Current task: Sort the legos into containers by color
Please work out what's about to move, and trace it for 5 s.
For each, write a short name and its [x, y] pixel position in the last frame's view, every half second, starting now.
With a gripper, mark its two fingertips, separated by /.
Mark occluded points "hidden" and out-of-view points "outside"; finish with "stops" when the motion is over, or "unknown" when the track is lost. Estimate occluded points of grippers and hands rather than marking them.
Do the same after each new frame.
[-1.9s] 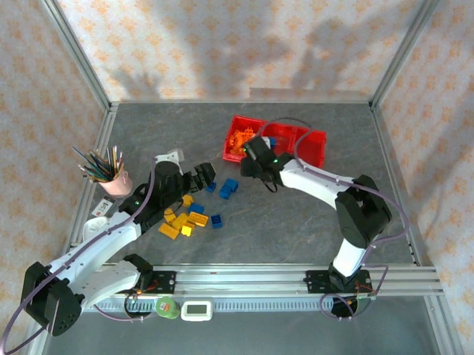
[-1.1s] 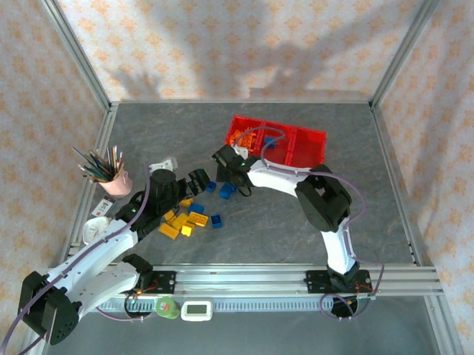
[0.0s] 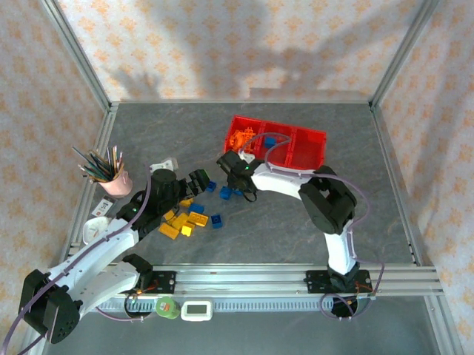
small blue lego brick: [238, 190] [256, 165] [266, 156] [273, 151] stops
small blue lego brick: [225, 192] [225, 192] [225, 192] [225, 192] [225, 192] [225, 192] [225, 192] hidden hidden hidden [281, 141]
robot's left gripper: [184, 183]/[204, 174] [191, 183]/[212, 174] [210, 174]/[231, 167] [211, 172]/[232, 165] [206, 168]/[227, 161] [191, 182]/[212, 173] [187, 186]/[207, 176] [185, 187]/[206, 177] [190, 184]/[210, 174] [210, 177]/[230, 169] [218, 171]/[238, 163]
robot's right gripper: [235, 184]/[244, 186] [254, 157]/[263, 159] [270, 138]/[279, 140] [268, 139]/[281, 142] [257, 141]/[274, 144] [227, 174]/[246, 174] [216, 190]/[234, 190] [220, 192]/[230, 192] [228, 175]/[237, 175] [271, 145]/[279, 146] [276, 136]/[284, 138]

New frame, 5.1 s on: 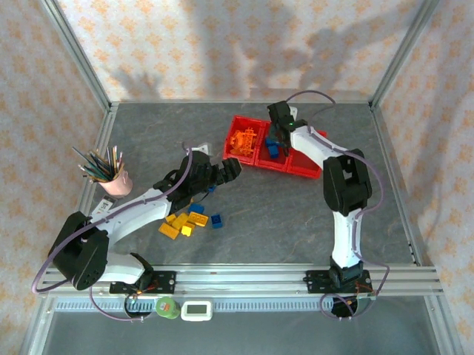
small blue lego brick: [210, 187] [210, 187] [210, 187] [210, 187] [210, 187] hidden hidden hidden hidden [279, 150] hidden
robot's left gripper: [218, 171]/[238, 163] [216, 167]/[236, 160] [196, 176]/[217, 167] [179, 183]/[199, 172] [174, 184]/[194, 173] [174, 185]/[194, 174] [175, 186]/[195, 174] [182, 186]/[202, 175] [203, 182]/[223, 173] [207, 178]/[227, 169] [203, 174]/[223, 165]
robot's right gripper: [275, 136]/[286, 137] [269, 132]/[283, 134] [238, 161]/[255, 160] [209, 180]/[229, 179] [203, 184]/[220, 182] [212, 186]/[223, 185] [215, 186]/[222, 185] [234, 163]/[241, 164] [271, 147]/[278, 148] [273, 142]/[285, 144] [259, 142]/[274, 144]

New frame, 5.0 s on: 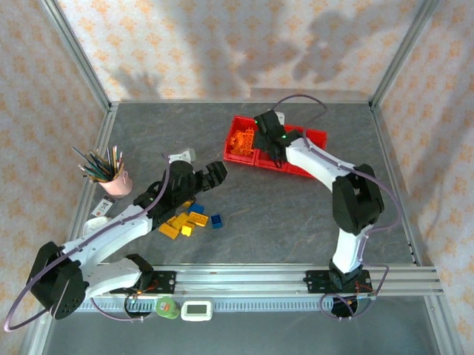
small blue lego brick: [216, 221] [216, 221] [216, 221] hidden hidden hidden hidden [273, 149] hidden hidden [275, 146]
robot's left gripper: [203, 174]/[223, 165] [183, 182]/[203, 172] [173, 196]/[194, 185] [171, 198]/[191, 187] [171, 198]/[191, 186] [183, 188]/[204, 178] [195, 175]/[216, 166] [196, 172]/[216, 163] [193, 170]/[212, 160] [175, 178]/[195, 167] [158, 195]/[178, 181]
robot's right gripper: [260, 142]/[274, 144] [230, 176]/[248, 174] [211, 214]/[231, 209] [213, 225]/[227, 221] [217, 222]/[225, 220] [234, 184]/[242, 183] [263, 151]/[271, 152] [269, 143]/[280, 145] [266, 140]/[281, 142] [232, 168]/[250, 165] [199, 209]/[217, 200]

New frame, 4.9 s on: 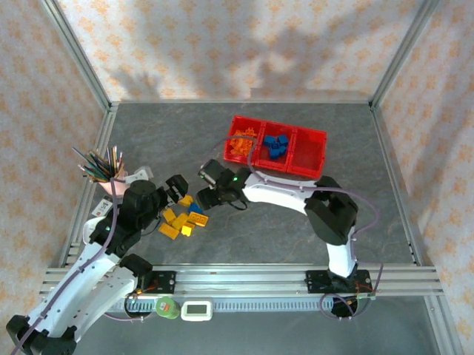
long blue lego brick: [196, 209] hidden hidden hidden hidden [229, 254] [229, 254] [227, 255] [230, 240] [252, 183] [269, 151]
robot's left gripper: [161, 193]/[181, 179] [149, 201]/[169, 185] [149, 202]/[169, 186] [150, 203]/[170, 187] [151, 202]/[171, 186] [157, 202]/[177, 187] [155, 207]/[175, 193] [155, 208]/[175, 193] [156, 207]/[177, 193] [171, 195]/[191, 182] [186, 176]/[206, 165]
robot's right gripper: [204, 204]/[222, 195] [187, 212]/[207, 203] [195, 212]/[212, 205] [204, 208]/[215, 204] [214, 202]/[225, 199] [217, 219]/[235, 214] [222, 247]/[239, 244] [226, 249]/[234, 248] [225, 235]/[233, 235] [253, 167]/[261, 168] [268, 134]/[276, 134]

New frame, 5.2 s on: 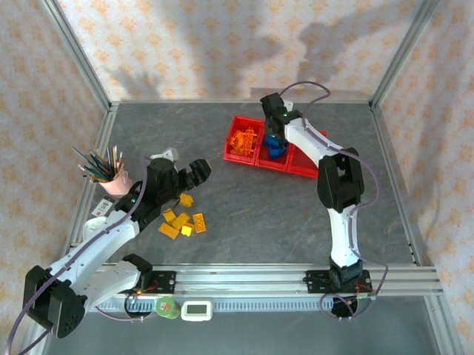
long yellow lego brick: [199, 223] [199, 223] [199, 223] [199, 223] [199, 223] [200, 223] [204, 226] [212, 230] [221, 228] [237, 206] [292, 158]
robot's left gripper: [187, 175]/[206, 164] [186, 175]/[206, 164] [171, 178]/[191, 166] [158, 198]/[176, 183] [152, 203]/[171, 187] [152, 203]/[171, 187] [152, 204]/[172, 188] [152, 203]/[172, 188] [154, 204]/[174, 188] [168, 198]/[188, 185] [202, 189]/[222, 181]
robot's right gripper: [273, 130]/[283, 132] [266, 126]/[283, 128] [230, 158]/[251, 155] [199, 199]/[220, 192] [192, 212]/[212, 204] [194, 219]/[209, 212] [197, 219]/[214, 213] [208, 227]/[223, 223] [215, 227]/[223, 225] [231, 200]/[238, 200] [292, 152]/[299, 155]

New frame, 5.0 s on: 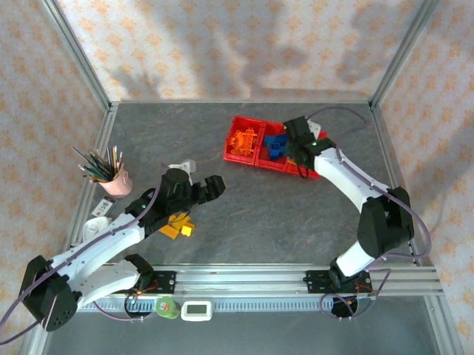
long yellow lego brick: [292, 158] [306, 152] hidden [310, 156] [310, 156] [310, 156] [310, 156] [310, 156] [310, 156] hidden [310, 156]
small yellow lego brick: hidden [186, 200] [186, 200] [186, 200] [186, 200] hidden hidden hidden hidden hidden [302, 154]
robot's left gripper: [202, 189]/[222, 181] [218, 179]/[238, 174] [206, 170]/[227, 165] [173, 187]/[193, 177] [154, 201]/[174, 186] [146, 204]/[165, 188] [146, 204]/[165, 188] [147, 203]/[167, 187] [174, 192]/[195, 181] [205, 182]/[226, 174] [207, 177]/[229, 171]
robot's right gripper: [293, 152]/[300, 155] [303, 146]/[314, 150] [278, 141]/[293, 143] [223, 178]/[240, 175] [187, 204]/[206, 197] [177, 206]/[196, 197] [183, 202]/[195, 195] [188, 200]/[195, 196] [238, 170]/[246, 169] [301, 148]/[309, 151] [301, 144]/[313, 148]

